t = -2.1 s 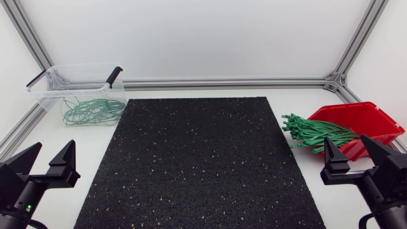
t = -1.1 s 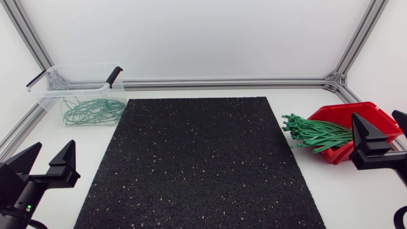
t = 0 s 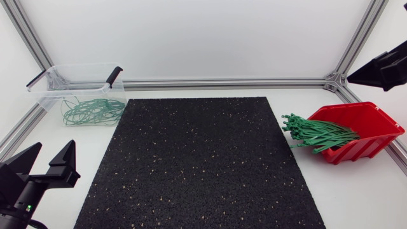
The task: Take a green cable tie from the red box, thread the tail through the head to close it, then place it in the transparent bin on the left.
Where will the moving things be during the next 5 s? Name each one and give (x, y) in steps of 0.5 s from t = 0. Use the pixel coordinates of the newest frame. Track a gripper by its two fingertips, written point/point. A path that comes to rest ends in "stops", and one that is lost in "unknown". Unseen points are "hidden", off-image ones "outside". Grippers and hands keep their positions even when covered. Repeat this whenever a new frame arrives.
robot's right gripper: (343, 80)/(373, 64) (344, 117)/(353, 93) (341, 160)/(336, 130) (336, 167)/(327, 141) (326, 163)/(321, 146) (322, 159)/(318, 147) (320, 157)/(318, 151) (320, 154)/(318, 149) (319, 155)/(318, 150) (320, 151)/(319, 148) (320, 151)/(320, 151)

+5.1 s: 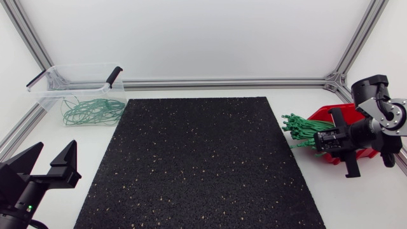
green cable tie: (338, 143) (338, 142) (337, 141) (336, 143) (337, 143) (337, 142) (337, 142) (337, 142) (340, 132) (346, 113) (327, 108)
robot's right gripper: (321, 150)/(321, 150) (324, 146)/(324, 146) (325, 162)/(325, 162) (327, 171)/(326, 168) (330, 169)/(327, 159) (325, 161)/(322, 151) (321, 154)/(319, 144) (319, 149)/(319, 146) (321, 138)/(321, 138) (331, 95)/(331, 95) (320, 73)/(320, 73)

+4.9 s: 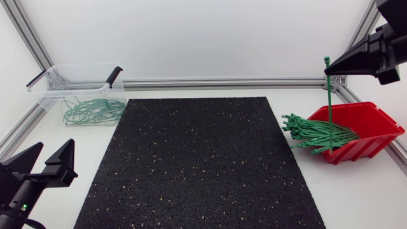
green cable tie: (330, 106) (296, 131) (262, 155) (235, 169) (218, 166) (211, 159) (207, 139) (202, 133) (200, 133) (198, 131) (197, 130)
robot's left gripper: (43, 143)/(76, 140) (63, 134)/(87, 129) (103, 130)/(115, 126) (128, 134)/(141, 140) (148, 127)/(172, 142) (160, 120)/(185, 133) (169, 106)/(198, 119) (183, 108)/(211, 123) (190, 108)/(218, 123) (190, 100)/(213, 110) (192, 102)/(209, 110)
robot's right gripper: (323, 74)/(323, 74) (281, 94)/(281, 94) (243, 111)/(243, 111) (223, 121)/(223, 121) (209, 117)/(209, 117) (208, 111)/(208, 111) (215, 93)/(215, 93) (217, 79)/(217, 79) (208, 85)/(208, 85) (208, 86)/(208, 86) (208, 88)/(208, 88)

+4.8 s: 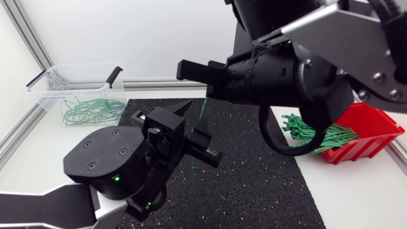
green cable tie: (196, 130) (197, 131) (194, 132) (190, 129) (184, 123) (182, 125) (177, 132) (185, 129) (188, 128) (192, 129) (196, 133)
robot's left gripper: (192, 103)/(211, 111) (196, 102)/(209, 108) (201, 102)/(207, 105) (205, 102)/(205, 103) (199, 95)/(199, 95) (194, 100)/(195, 100) (193, 97)/(193, 97) (206, 92)/(206, 92) (209, 91)/(209, 91) (216, 97)/(217, 98) (217, 98)/(217, 98)
robot's right gripper: (206, 88)/(206, 88) (206, 90)/(206, 90) (205, 92)/(205, 92) (204, 92)/(204, 92) (193, 77)/(212, 82) (209, 73)/(231, 78) (210, 106)/(222, 98) (194, 137)/(201, 117) (191, 136)/(194, 123) (191, 129)/(193, 121) (194, 126)/(194, 125)

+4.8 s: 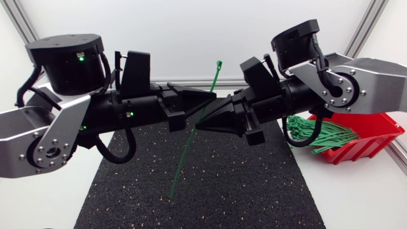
green cable tie: (195, 129) (199, 139) (203, 149) (207, 159) (197, 161) (186, 164) (178, 169) stops
robot's left gripper: (217, 98)/(217, 98) (217, 98)/(217, 98) (186, 97)/(191, 101) (175, 102)/(177, 108) (176, 106)/(178, 121) (176, 112)/(177, 126) (169, 117)/(167, 124) (175, 121)/(172, 125) (178, 121)/(176, 124) stops
robot's right gripper: (193, 128)/(194, 126) (193, 126)/(193, 126) (200, 138)/(200, 138) (204, 157)/(204, 157) (195, 160)/(195, 160) (183, 165)/(183, 165) (175, 171)/(175, 171) (174, 174)/(174, 174) (173, 168)/(173, 168) stops

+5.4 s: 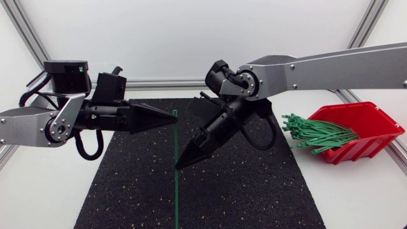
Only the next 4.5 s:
green cable tie: (177, 172) (176, 170) (177, 169) (178, 164) (182, 156) (187, 155) (187, 153) (184, 147) (183, 148) (182, 151)
robot's left gripper: (178, 121)/(178, 122) (178, 120)/(178, 121) (179, 120)/(178, 120) (176, 110)/(176, 110) (179, 95)/(179, 95) (186, 96)/(186, 96) (188, 88)/(188, 88) (186, 79)/(186, 79) (184, 83)/(184, 83) (183, 88)/(183, 88)
robot's right gripper: (174, 170)/(174, 170) (173, 168)/(173, 168) (174, 169)/(174, 169) (187, 150)/(195, 137) (213, 170)/(218, 146) (223, 199)/(222, 167) (204, 153)/(209, 113) (207, 142)/(198, 109) (202, 159)/(183, 138) (192, 175)/(173, 155)

